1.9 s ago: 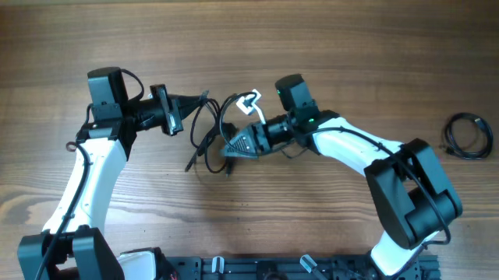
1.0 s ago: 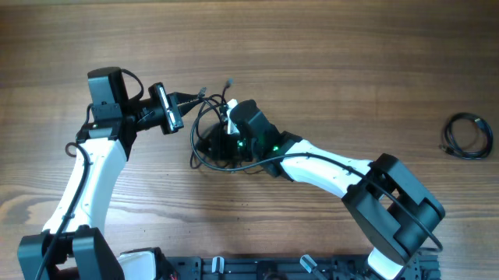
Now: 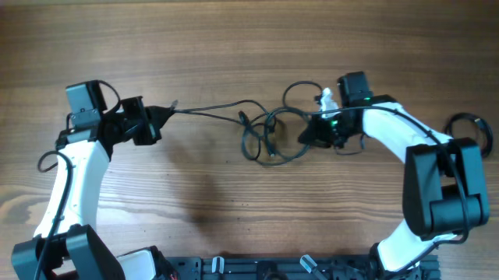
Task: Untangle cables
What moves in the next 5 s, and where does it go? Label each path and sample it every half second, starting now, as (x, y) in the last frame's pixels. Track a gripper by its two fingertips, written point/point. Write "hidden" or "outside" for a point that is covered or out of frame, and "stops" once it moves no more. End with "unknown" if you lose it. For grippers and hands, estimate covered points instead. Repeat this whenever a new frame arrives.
thin black cable: (232, 118) (213, 125) (233, 122) (264, 117) (261, 123) (265, 123) (257, 128) (249, 134) (242, 140) (238, 146) (234, 152)
thick black cable: (273, 137) (299, 129) (305, 127) (306, 125) (308, 125) (304, 121) (296, 124) (287, 128) (279, 132) (273, 138) (267, 144)
robot's left gripper: (172, 111)/(172, 111) (134, 130)/(134, 130) (151, 139)/(154, 130) (224, 117)/(247, 116) (276, 113)/(295, 118) (280, 109)/(281, 109) (275, 119)/(280, 121) (271, 110)/(302, 120) (230, 105)/(250, 97) (246, 112)/(253, 102) (240, 124)/(247, 109)
robot's right gripper: (301, 140)/(302, 140) (336, 131)/(336, 131) (332, 131)/(333, 131) (332, 131)/(332, 131) (328, 132)/(328, 132) (324, 127)/(325, 127) (316, 122)/(316, 123) (308, 126)/(308, 126) (300, 131)/(301, 132) (291, 137)/(291, 137) (285, 144)/(285, 144)

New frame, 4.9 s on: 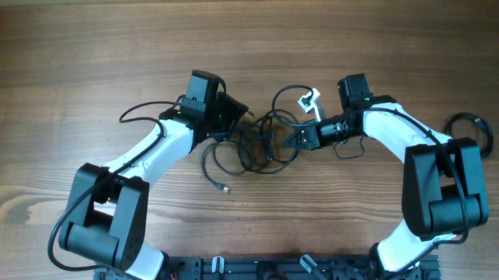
thin black cable: (234, 152) (232, 154) (232, 155) (226, 151) (217, 144) (212, 140) (219, 134) (222, 133) (222, 133) (222, 133) (213, 129)
thick black cable: (267, 143) (263, 146) (262, 147) (261, 145) (262, 141) (271, 138) (275, 136) stops
robot's left gripper: (239, 121)/(247, 108) (232, 138)/(237, 120) (231, 132)/(235, 117) (233, 129)/(233, 128) (209, 115)/(209, 114) (176, 113)/(176, 113) (154, 120)/(153, 107) (220, 113)/(232, 95) (244, 99)/(252, 93) (250, 113)/(258, 108) (253, 112)/(253, 112)
robot's right gripper: (285, 143)/(285, 143) (283, 145)/(284, 145) (277, 151)/(278, 151) (277, 151)/(278, 151) (287, 150)/(288, 150) (295, 149)/(296, 149) (312, 143)/(312, 143) stops

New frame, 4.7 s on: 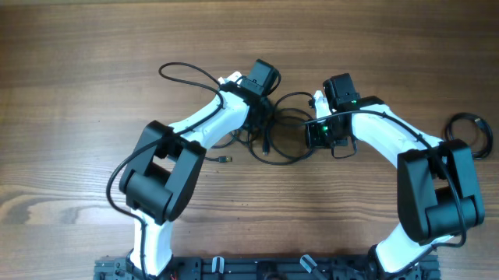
thin black cable: (222, 133) (207, 127) (192, 120) (168, 117) (169, 113) (182, 107) stops
thick black cable: (275, 136) (275, 135) (275, 135) (274, 135) (274, 136) (274, 136) (274, 135) (274, 135) (274, 135) (274, 135) (271, 124)
robot's left gripper: (251, 114)/(257, 110) (244, 93)/(244, 93) (181, 87)/(181, 87) (155, 86)/(155, 86) (148, 97)/(150, 94) (145, 115)/(171, 86) (150, 122)/(177, 95) (183, 113)/(183, 113) (198, 131)/(198, 131) (213, 138)/(216, 137) (223, 141)/(223, 141)
robot's right gripper: (308, 142)/(308, 142) (307, 142)/(307, 142) (307, 142)/(307, 142) (306, 142)/(306, 142) (306, 142)/(306, 142) (301, 141)/(307, 141) (287, 119)/(313, 119) (276, 126)/(292, 127) (266, 115)/(280, 120) (263, 127)/(274, 132) (270, 121)/(270, 121)

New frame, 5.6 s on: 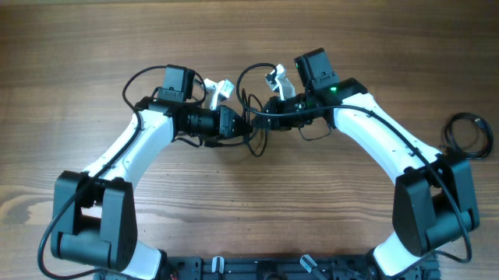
thick black cable: (253, 123) (250, 128) (244, 128) (251, 138) (269, 152) (274, 151) (278, 141) (291, 140) (301, 147) (300, 149) (302, 142)
robot's left gripper: (248, 130)/(252, 129) (235, 138)/(235, 138) (237, 138)/(237, 138) (222, 140)/(222, 140) (252, 151)/(253, 151) (257, 155)/(257, 155) (240, 143)/(240, 144) (224, 134)/(252, 126) (250, 120)/(261, 113) (246, 121)/(261, 113) (245, 123)/(260, 114)
robot's right gripper: (253, 124)/(253, 124) (251, 126)/(251, 126) (277, 123)/(277, 123) (284, 117)/(302, 121) (255, 118)/(272, 124) (268, 124)/(270, 124) (322, 128)/(323, 128) (318, 122)/(319, 122) (321, 119)/(350, 125) (310, 130)/(342, 139) (333, 145)/(340, 146)

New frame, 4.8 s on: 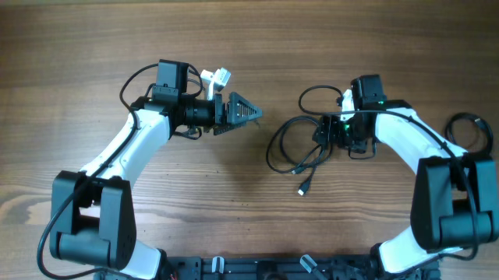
thin black cable: (182, 107) (182, 107) (182, 107) (182, 107) (182, 107) (185, 108) (198, 113) (242, 129) (241, 129) (242, 130) (253, 133)
thick black cable: (299, 149) (307, 132) (345, 101) (437, 103) stops
robot's left gripper: (246, 122)/(260, 113) (242, 123)/(259, 114) (236, 130)/(256, 120) (235, 130)/(255, 120) (235, 123)/(239, 121) (194, 98)/(194, 98) (210, 112)/(210, 112) (253, 133)/(253, 133) (169, 107)/(197, 86) stops
robot's right gripper: (315, 138)/(340, 145) (342, 139)/(342, 139) (389, 93)/(390, 93) (486, 112)/(488, 118) (403, 80)/(425, 105) (310, 98)/(343, 108) (299, 103)/(333, 110) (300, 106)/(335, 112) (248, 114)/(275, 110) (219, 148)/(238, 140) (253, 139)/(254, 138)

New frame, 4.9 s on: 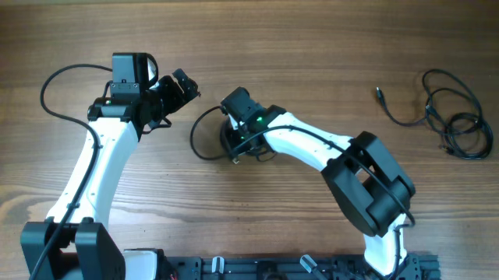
thin black cable: (246, 133) (281, 132) (276, 132) (274, 132) (276, 131) (282, 129) (289, 123) (299, 111) (316, 101) (365, 100) (394, 99)
robot's right gripper: (239, 142)/(239, 141) (258, 135)/(270, 131) (250, 135)/(262, 130) (254, 128)/(264, 124) (264, 127)/(264, 127) (262, 132)/(277, 126) (267, 142)/(277, 138) (279, 132)/(279, 132) (337, 67)/(337, 67) (411, 76)/(411, 76) (402, 89)/(441, 96)

